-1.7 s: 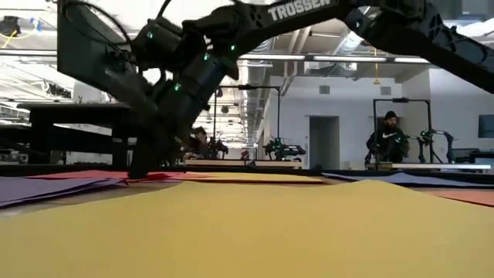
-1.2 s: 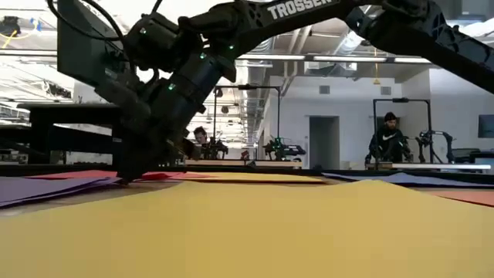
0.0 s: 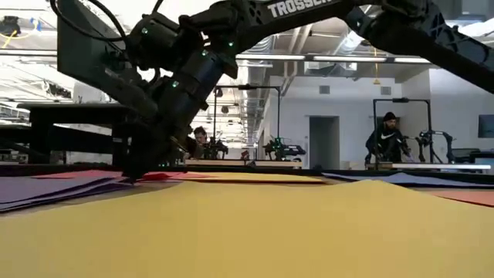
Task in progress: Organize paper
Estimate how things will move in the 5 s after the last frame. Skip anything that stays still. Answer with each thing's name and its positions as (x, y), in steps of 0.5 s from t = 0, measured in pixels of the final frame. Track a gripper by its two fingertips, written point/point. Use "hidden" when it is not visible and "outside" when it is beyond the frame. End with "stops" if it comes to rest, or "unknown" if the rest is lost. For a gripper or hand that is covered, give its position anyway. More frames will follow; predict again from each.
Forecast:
left gripper: outside outside outside outside outside outside outside (113, 76)/(120, 74) (147, 116)/(154, 112) (188, 160)/(193, 158) (208, 178)/(214, 176)
right gripper: (126, 180)/(134, 182) (135, 181)/(142, 183) (132, 182)/(139, 184) (124, 183)/(131, 185) (121, 184)/(128, 185) (139, 108)/(146, 110) outside (266, 85)/(276, 93) (284, 119)/(297, 126) (314, 154)/(331, 162) (317, 161)/(335, 172)

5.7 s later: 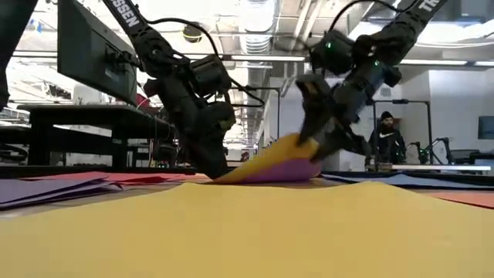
yellow paper sheet: (264, 161) (277, 165) (279, 173) (275, 176) (269, 171) (269, 156) (283, 128) (293, 115) (293, 112) (295, 111) (299, 110)
purple paper sheet: (273, 171) (264, 182) (264, 182) (269, 180) (271, 173) (269, 160) (282, 134) (292, 122) (293, 119) (295, 118) (297, 118)
left gripper: (216, 180)/(228, 175) (215, 180)/(228, 175) (218, 182)/(227, 176) (219, 182)/(228, 176) (215, 164)/(222, 159) (208, 129)/(214, 124) (215, 94)/(220, 86) (225, 80)/(230, 69) (236, 74)/(240, 66) (250, 76)/(253, 69) (254, 76)/(257, 69)
right gripper: (298, 146)/(312, 162) (294, 139)/(310, 155) (301, 153)/(320, 166) (307, 169)/(328, 183) (301, 155)/(313, 166) (307, 125)/(311, 127) (319, 82)/(323, 82) (327, 71)/(332, 69) (330, 72)/(335, 69) (334, 73)/(339, 71) (339, 77)/(344, 75)

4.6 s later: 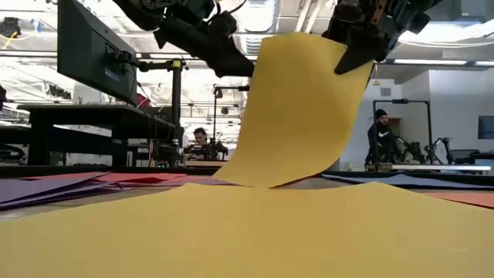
yellow paper sheet: (296, 110) (299, 110) (300, 114) (302, 116) (302, 118) (301, 117) (301, 117) (300, 117) (296, 117) (287, 119) (277, 120)
purple paper sheet: (295, 118) (298, 118) (296, 121) (298, 123) (300, 124) (300, 124) (300, 124) (300, 125) (290, 133) (267, 151) (244, 169)
left gripper: (252, 76)/(256, 69) (255, 76)/(257, 69) (247, 75)/(249, 63) (251, 83)/(251, 72) (255, 93)/(256, 83) (258, 97)/(262, 87) (265, 89)/(269, 79) (272, 80)/(272, 77) (274, 74)/(269, 77) (272, 71)/(267, 73) (269, 68)/(264, 70)
right gripper: (335, 73)/(340, 71) (340, 78)/(345, 76) (339, 80)/(343, 78) (338, 81)/(343, 78) (337, 81)/(342, 79) (338, 80)/(342, 78) (338, 80)/(343, 77) (338, 80)/(343, 77) (337, 82)/(342, 81) (335, 89)/(341, 92) (333, 96)/(340, 103)

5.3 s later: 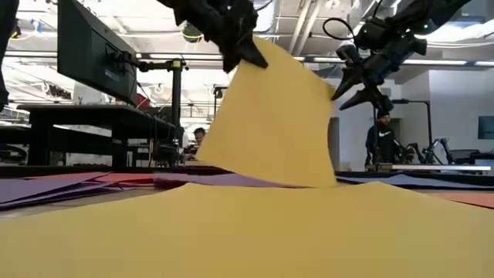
yellow paper sheet: (272, 121) (264, 80) (213, 37) (179, 17) (225, 94) (289, 188) (289, 188) (290, 188) (293, 187) (288, 183) (282, 180)
left gripper: (267, 66)/(262, 67) (260, 6)/(255, 7) outside outside outside outside outside (192, 99)/(186, 94) (212, 162)/(206, 157) (218, 175)/(219, 170) (221, 152)/(225, 146)
right gripper: (331, 100)/(340, 109) (335, 77)/(337, 86) (326, 22)/(324, 33) (304, 2)/(306, 28) (299, 10)/(303, 33) (318, 0)/(318, 9) (329, 80)/(336, 92) (333, 147)/(345, 161) (309, 160)/(320, 175) (292, 157)/(303, 170) (290, 154)/(298, 162)

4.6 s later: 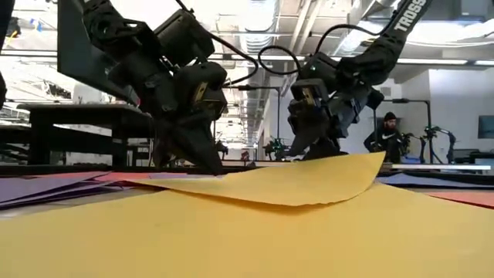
yellow paper sheet: (287, 181) (280, 179) (273, 177) (285, 169) (300, 174) (279, 185) (246, 194) (264, 206) (282, 218) (281, 222) (276, 224)
left gripper: (218, 175)/(222, 170) (222, 146)/(226, 140) (225, 118)/(230, 110) (189, 85)/(192, 79) (158, 64)/(162, 58) (149, 58)/(153, 54) stops
right gripper: (289, 156)/(299, 168) (290, 153)/(298, 160) (292, 150)/(297, 153) (307, 120)/(312, 122) (342, 99)/(347, 102) (365, 96)/(369, 100) (368, 110)/(372, 114) (407, 128)/(413, 130) (446, 145)/(455, 147) (455, 156)/(464, 158) (456, 166)/(466, 168)

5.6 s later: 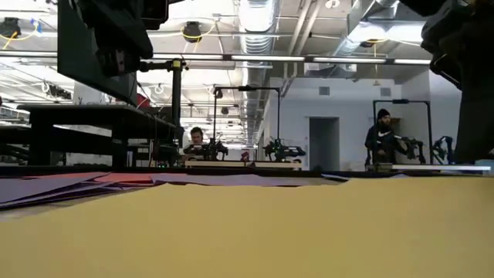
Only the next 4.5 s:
left gripper: (148, 59)/(153, 54) (146, 109)/(153, 106) (145, 160)/(153, 157) (147, 191)/(156, 189) (154, 191)/(163, 189) (134, 162)/(144, 160) (132, 145)/(141, 142) (149, 161)/(157, 159) (161, 184)/(168, 181) (161, 186)/(169, 185)
right gripper: (457, 177)/(468, 180) (450, 178)/(464, 181) (443, 180)/(461, 182) (428, 183)/(447, 186) (406, 184)/(423, 188) (397, 155)/(408, 159) (360, 128)/(367, 135) (338, 126)/(344, 134) (340, 131)/(347, 140) (347, 133)/(353, 140)

